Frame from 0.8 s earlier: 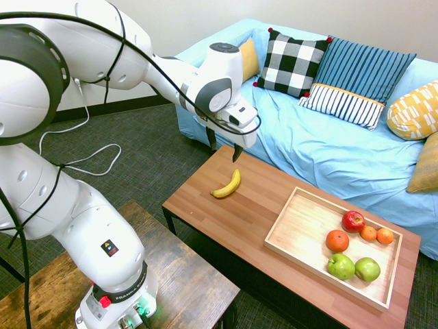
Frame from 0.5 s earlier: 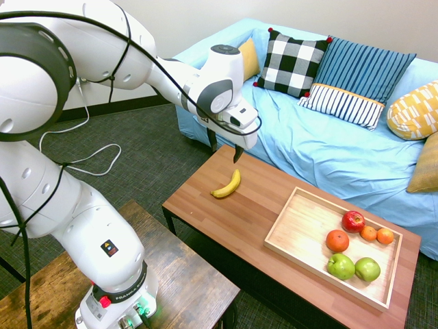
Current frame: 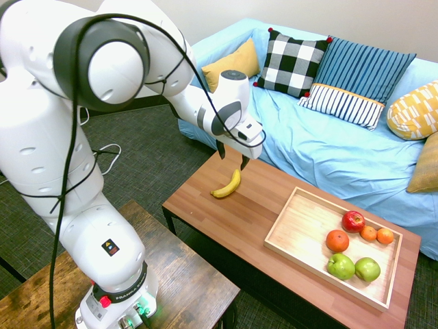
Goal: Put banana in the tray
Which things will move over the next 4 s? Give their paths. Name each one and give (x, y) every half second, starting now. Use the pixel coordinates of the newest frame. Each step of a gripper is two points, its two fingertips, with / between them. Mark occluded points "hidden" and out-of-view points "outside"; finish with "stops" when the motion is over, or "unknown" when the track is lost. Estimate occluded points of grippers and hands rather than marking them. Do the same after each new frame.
yellow banana: (229, 186) (229, 186) (229, 186) (229, 186) (229, 186) (237, 182) (264, 178) (296, 203) (306, 228)
gripper: (243, 167)/(225, 157) (237, 181)/(222, 172) (235, 193)/(221, 184) (235, 194)/(221, 184) (234, 193)/(226, 187) (240, 187)/(236, 184) (271, 182)/(267, 179) (303, 208)/(298, 203) (312, 234)/(308, 229)

